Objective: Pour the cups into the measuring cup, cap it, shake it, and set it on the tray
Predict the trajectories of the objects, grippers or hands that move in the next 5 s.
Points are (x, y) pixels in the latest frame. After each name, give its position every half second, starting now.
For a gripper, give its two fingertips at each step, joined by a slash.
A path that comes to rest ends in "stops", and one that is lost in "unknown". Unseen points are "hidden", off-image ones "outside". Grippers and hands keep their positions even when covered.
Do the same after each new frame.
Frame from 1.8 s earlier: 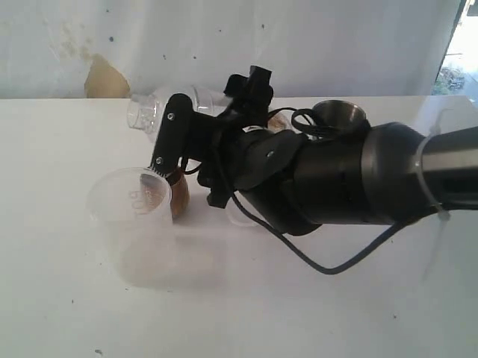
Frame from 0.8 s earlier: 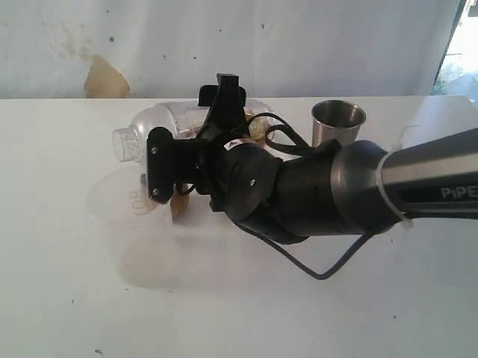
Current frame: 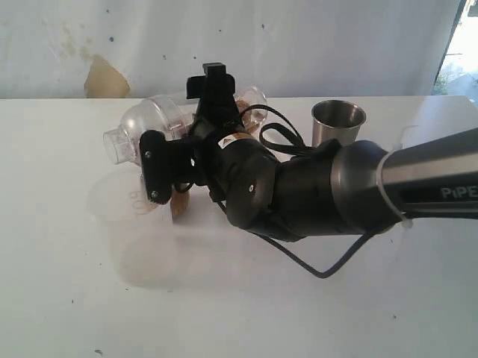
clear cocktail shaker: (186, 125) (184, 122) (189, 119) (193, 115) (194, 109) (194, 105) (198, 102) (205, 98) (205, 92) (199, 87) (188, 83)
robot's right gripper: (201, 142)/(196, 83) (199, 139)/(190, 80) (204, 133)/(193, 76) (209, 130)/(198, 74) (203, 124)/(186, 68) (212, 118)/(197, 63) (217, 113)/(200, 59) (218, 111)/(201, 57) (221, 103)/(204, 50) (216, 96)/(195, 43) (203, 91)/(176, 41)

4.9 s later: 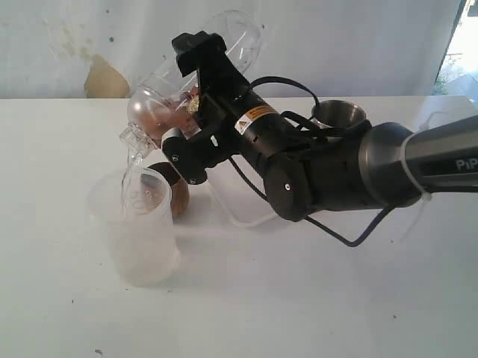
clear cocktail shaker: (190, 83) (180, 83) (192, 82) (202, 78) (195, 77) (184, 76) (173, 76) (168, 74) stops
robot's right gripper: (204, 91)/(178, 41) (194, 91)/(164, 43) (199, 89)/(169, 41) (218, 86)/(189, 40) (204, 87)/(170, 44) (198, 82)/(163, 41) (187, 76)/(148, 38) (182, 74)/(142, 38) stops

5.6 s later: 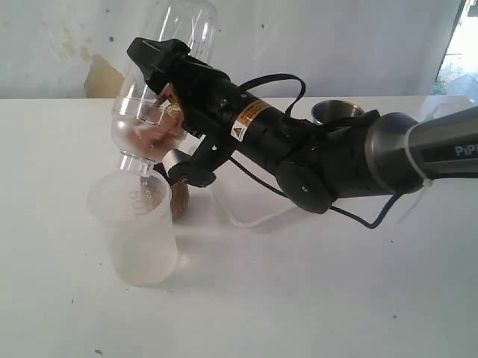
clear cocktail shaker: (163, 84) (143, 73) (133, 75) (125, 72) (137, 66) (155, 79) (180, 65) (250, 62) (291, 73) (265, 85) (265, 85)
robot's right gripper: (175, 80)/(134, 47) (146, 56)/(100, 28) (141, 65)/(92, 48) (131, 55)/(83, 39) (148, 44)/outside (152, 88)/(167, 24) (154, 96)/(169, 33) (269, 45)/(318, 68) (244, 69)/(292, 88) (228, 86)/(277, 100) (228, 86)/(277, 100)

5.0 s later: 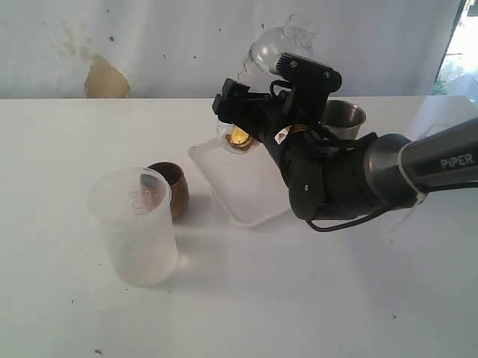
clear cocktail shaker: (265, 85) (246, 126) (251, 142) stops
robot's right gripper: (228, 86)/(277, 100) (221, 139)/(270, 123) (217, 136)/(275, 118) (213, 84)/(279, 69) (236, 13)/(266, 9) outside outside stops

